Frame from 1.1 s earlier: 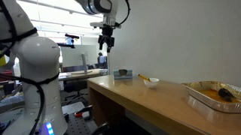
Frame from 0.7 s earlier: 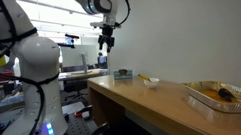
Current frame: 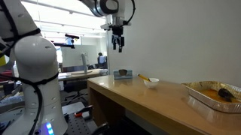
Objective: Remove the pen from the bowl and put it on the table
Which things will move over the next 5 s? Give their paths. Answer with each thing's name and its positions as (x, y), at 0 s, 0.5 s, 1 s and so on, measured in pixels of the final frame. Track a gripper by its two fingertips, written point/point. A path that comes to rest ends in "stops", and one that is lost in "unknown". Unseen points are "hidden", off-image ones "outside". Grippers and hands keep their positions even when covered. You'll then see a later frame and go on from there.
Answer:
yellow pen: (146, 79) (146, 79) (146, 79) (146, 79) (146, 79) (146, 79) (146, 76) (146, 73) (146, 70) (144, 65) (143, 65)
gripper: (120, 52)/(115, 50) (137, 58)/(134, 54) (142, 65)/(142, 60) (142, 71)/(144, 67) (138, 76)/(142, 71) (139, 78)/(142, 74) (139, 79)/(140, 78) (138, 77)/(138, 77) (137, 71)/(137, 71) (135, 66)/(135, 66) (132, 68)/(132, 68)

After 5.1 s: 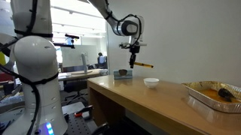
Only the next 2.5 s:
yellow pen: (143, 65) (151, 71) (154, 81) (153, 93) stops
gripper: (132, 68)/(132, 68) (140, 76)/(140, 75) (145, 82)/(145, 82) (151, 84)/(149, 82) (147, 73)/(144, 69) (140, 59)/(135, 58)

